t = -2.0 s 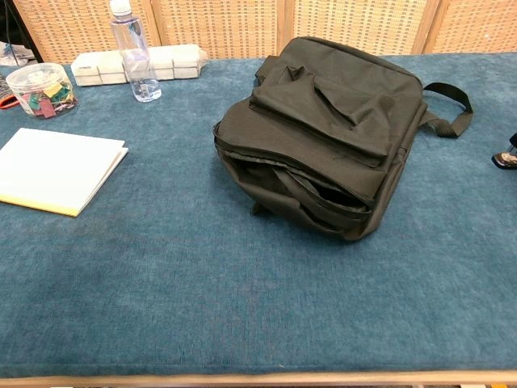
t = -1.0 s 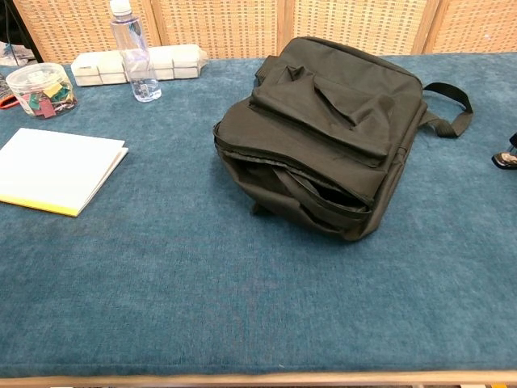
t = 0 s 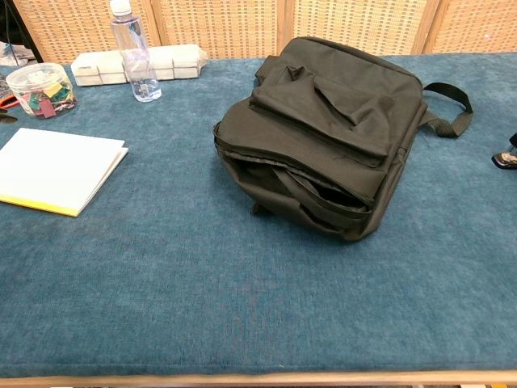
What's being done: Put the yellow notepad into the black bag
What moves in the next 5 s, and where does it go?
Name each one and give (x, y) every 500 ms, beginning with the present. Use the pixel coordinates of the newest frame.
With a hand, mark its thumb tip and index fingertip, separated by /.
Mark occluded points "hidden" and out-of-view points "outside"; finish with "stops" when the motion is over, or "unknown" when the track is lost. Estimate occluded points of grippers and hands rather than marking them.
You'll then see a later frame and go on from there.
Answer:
yellow and white notepad: (50, 169) (53, 168) (65, 162) (69, 156) (69, 142) (73, 128) (76, 100) (69, 68) stops
left robot hand: outside (0, 172)/(3, 127) (2, 171)/(23, 150) (2, 164)/(7, 158) (4, 147)/(8, 140) (10, 126)/(13, 118) (7, 84)/(12, 77) (0, 53)/(4, 47) stops
right robot hand: outside outside outside outside outside (510, 148)/(487, 44) (466, 161)/(409, 57) (380, 168)/(330, 71) (318, 171)/(277, 80) (264, 183)/(234, 104) (252, 174)/(231, 109)

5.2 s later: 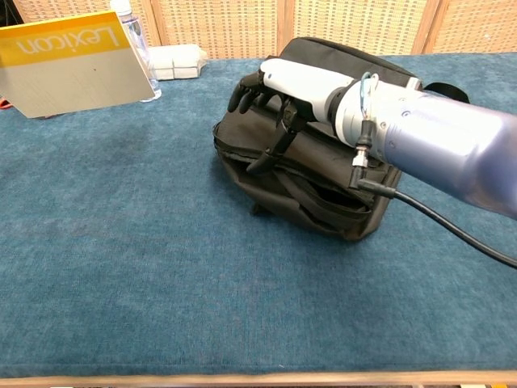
yellow and white notepad: (71, 65) (70, 71) (72, 84) (84, 88) (120, 85) (168, 80) (210, 79) (229, 73) (230, 103) (240, 125) (267, 128)
black backpack: (323, 137) (321, 138) (307, 143) (287, 145) (289, 144) (290, 142) (291, 140) (291, 140) (291, 139) (296, 136) (302, 132)
left robot hand: (0, 52)/(5, 44) (0, 55)/(4, 48) (0, 61)/(4, 53) (9, 57)/(14, 49) (47, 39)/(54, 34) (103, 24)/(111, 20) (151, 15)/(160, 12) (167, 11)/(179, 8) (185, 61)/(195, 55) (211, 101)/(221, 91) (249, 107)/(259, 95)
right robot hand: (247, 171)/(229, 111) (262, 130)/(253, 109) (235, 87)/(228, 61) (208, 49)/(203, 18) (242, 36)/(240, 7) (245, 30)/(244, 3) (252, 22)/(251, 0) (258, 22)/(255, 0) (266, 17)/(263, 0) (273, 11)/(272, 0) (275, 9)/(275, 0)

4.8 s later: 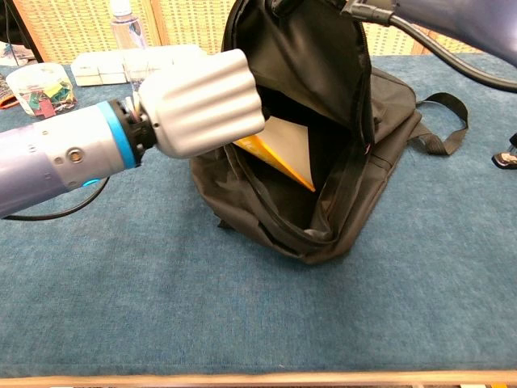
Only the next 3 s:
yellow and white notepad: (255, 133) (284, 119) (299, 115) (305, 112) (306, 117) (303, 127) (293, 138)
left robot hand: (236, 113)/(246, 101) (268, 97)/(280, 86) (289, 94)/(302, 82) (297, 96)/(314, 82) (286, 104)/(319, 73) (234, 118)/(290, 57) (142, 129)/(216, 51)
right robot hand: (275, 9)/(275, 0) outside outside outside outside outside (313, 35)/(310, 4)

